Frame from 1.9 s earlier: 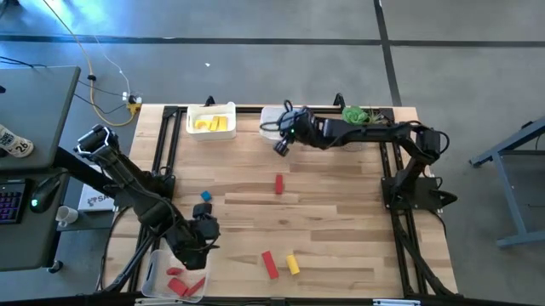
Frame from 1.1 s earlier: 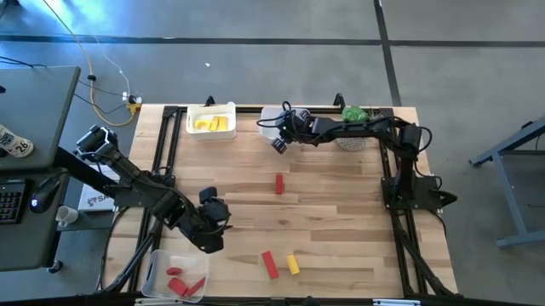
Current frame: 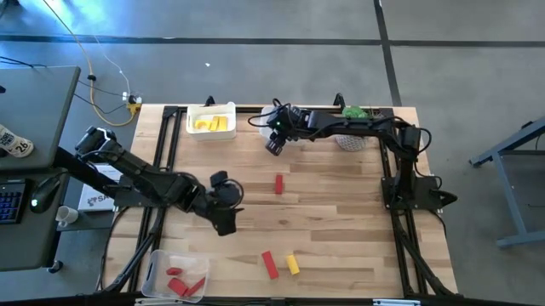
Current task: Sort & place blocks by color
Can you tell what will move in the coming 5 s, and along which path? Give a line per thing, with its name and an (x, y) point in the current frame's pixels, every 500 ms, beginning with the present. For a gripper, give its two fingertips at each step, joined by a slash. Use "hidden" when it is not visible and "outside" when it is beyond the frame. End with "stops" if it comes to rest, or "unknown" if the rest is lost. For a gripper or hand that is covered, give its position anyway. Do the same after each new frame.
robot's left gripper: (242, 198)/(244, 208) (249, 182)/(249, 192) (252, 180)/(251, 190) (248, 180)/(251, 189) (248, 176)/(251, 184) (224, 175)/(230, 182) (223, 184)/(228, 192) stops
robot's right gripper: (272, 135)/(277, 128) (275, 126)/(280, 120) (291, 133)/(297, 127) (295, 151)/(298, 143) (296, 169)/(294, 161) (290, 178)/(285, 171) (285, 190)/(278, 185) (283, 191)/(275, 187) (282, 187)/(274, 184) (281, 187)/(277, 184) (282, 186)/(280, 184)

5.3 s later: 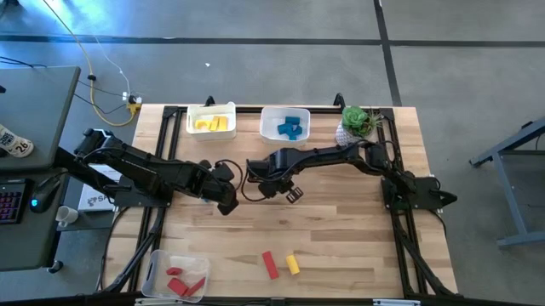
long red block: hidden hidden hidden hidden hidden (280, 156) (273, 152) (273, 151) (271, 152) (265, 167) (246, 201)
robot's left gripper: (225, 183)/(230, 191) (231, 183)/(235, 191) (240, 175)/(244, 183) (256, 172)/(260, 179) (265, 162)/(269, 167) (269, 153)/(273, 158) (270, 148)/(274, 154) (272, 146)/(275, 150) (271, 152)/(272, 154) (266, 167)/(267, 169) (245, 199)/(245, 202)
robot's right gripper: (281, 187)/(279, 184) (286, 186)/(284, 183) (294, 176)/(293, 172) (306, 166)/(305, 163) (301, 162)/(301, 157) (285, 157)/(285, 153) (277, 154)/(278, 150) (276, 154)/(277, 150) (277, 156)/(278, 151) (275, 168)/(277, 157) (275, 177)/(275, 166)

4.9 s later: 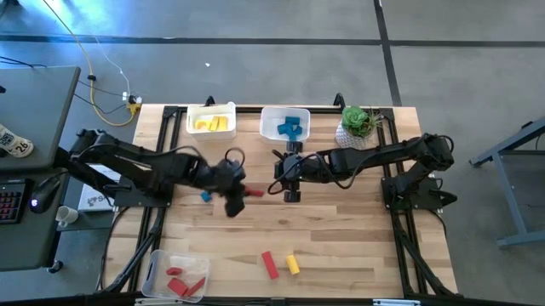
long red block: (253, 192) (219, 235) (197, 255) (184, 267) (185, 268) (188, 270) stops
robot's left gripper: (249, 190)/(250, 192) (217, 233)/(217, 236) (190, 256)/(191, 259) (181, 265)/(181, 268) (180, 264)/(181, 269) (184, 259)/(185, 268) (204, 240)/(205, 249) (221, 215)/(224, 224) (226, 207)/(229, 215) stops
robot's right gripper: (275, 176)/(275, 165) (277, 190)/(277, 179) (281, 192)/(281, 181) (288, 213)/(288, 202) (300, 237)/(302, 225) (299, 240)/(303, 230) (284, 245)/(286, 234) (280, 251)/(281, 240) (284, 254)/(288, 245) (289, 260)/(294, 252) (289, 264)/(294, 256)

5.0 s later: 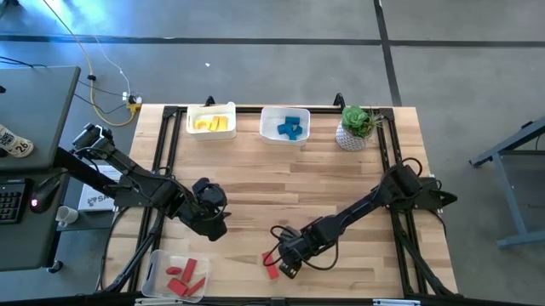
yellow cylinder: hidden hidden hidden hidden (274, 204) (274, 177) (272, 167) (270, 164) (267, 162) (266, 160) (265, 158)
robot's left gripper: (228, 205)/(231, 213) (228, 204)/(231, 213) (228, 204)/(231, 213) (228, 204)/(231, 213) (230, 198)/(233, 208) (242, 173)/(247, 184) (266, 163)/(269, 175) (275, 163)/(276, 176) (277, 158)/(278, 171) (277, 159)/(278, 166) (270, 155)/(272, 162)
robot's right gripper: (289, 264)/(295, 256) (292, 259)/(299, 251) (294, 255)/(297, 251) (278, 236)/(280, 231) (269, 210)/(271, 205) (269, 176)/(269, 171) (278, 173)/(276, 168) (276, 172)/(274, 166) (266, 168)/(265, 161) (265, 167)/(264, 160) (266, 162)/(267, 149)

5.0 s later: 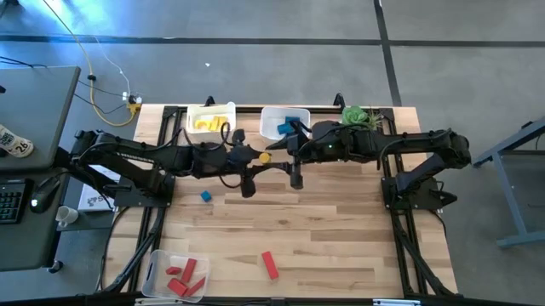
yellow cylinder: (265, 158) hidden hidden (223, 111) (221, 114) (226, 118) (230, 120) stops
robot's left gripper: (272, 156)/(273, 163) (242, 131)/(245, 136) (221, 112)/(226, 115) (218, 117)/(222, 120) (213, 117)/(221, 122) (213, 128)/(220, 133) (213, 156)/(220, 163) (207, 175)/(213, 184) (201, 186)/(208, 194) (200, 191)/(207, 199) (203, 191)/(210, 198)
robot's right gripper: (266, 163)/(266, 150) (272, 161)/(273, 148) (273, 162)/(275, 149) (273, 162)/(275, 149) (273, 165)/(276, 154) (273, 175)/(275, 163) stops

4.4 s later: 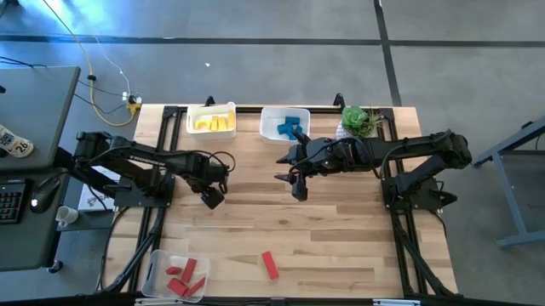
blue cube: hidden hidden hidden hidden hidden (268, 181) (269, 173) (269, 167) (268, 164) stops
robot's left gripper: (202, 190)/(209, 198) (203, 190)/(210, 198) (205, 194)/(208, 198) (229, 201)/(231, 205) (261, 195)/(261, 198) (270, 178)/(270, 182) (271, 173)/(270, 175) (271, 167)/(270, 170) (271, 162)/(269, 164) stops
robot's right gripper: (275, 176)/(277, 164) (275, 175)/(277, 163) (275, 174)/(277, 162) (275, 175)/(277, 162) (281, 192)/(279, 179) (282, 199)/(279, 185) (278, 189)/(276, 175) (276, 180)/(275, 166) (274, 173)/(273, 160) (271, 167)/(270, 153) (266, 167)/(265, 156)

